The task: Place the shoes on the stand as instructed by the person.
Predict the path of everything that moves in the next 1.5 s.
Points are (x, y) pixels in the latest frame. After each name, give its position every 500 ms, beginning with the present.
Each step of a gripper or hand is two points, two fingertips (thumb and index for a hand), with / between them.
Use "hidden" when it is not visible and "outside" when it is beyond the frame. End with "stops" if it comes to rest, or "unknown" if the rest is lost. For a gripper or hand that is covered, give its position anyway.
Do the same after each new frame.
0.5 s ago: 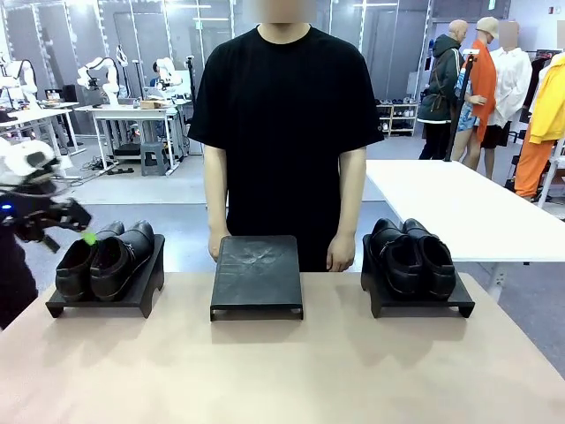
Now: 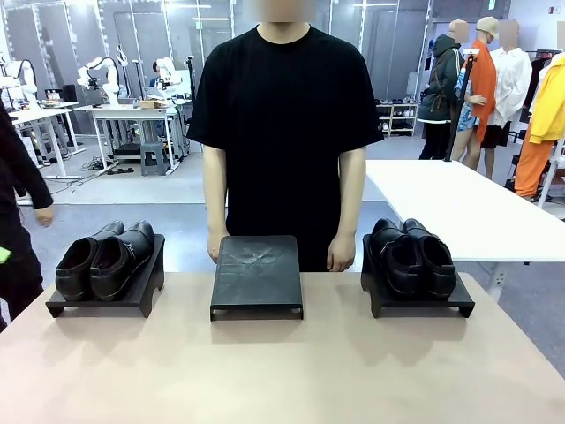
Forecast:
hand on the left: (224, 257)/(217, 263) (226, 256)/(218, 262) (237, 256)/(230, 262) (246, 255)/(239, 262)
hand on the right: (328, 269)/(335, 272) (331, 269)/(336, 272) (341, 269)/(347, 272) (350, 269)/(356, 272)
bystander's hand: (39, 222)/(45, 226) outside outside (17, 261)/(23, 263)
robot's left gripper: (6, 260)/outside outside outside outside

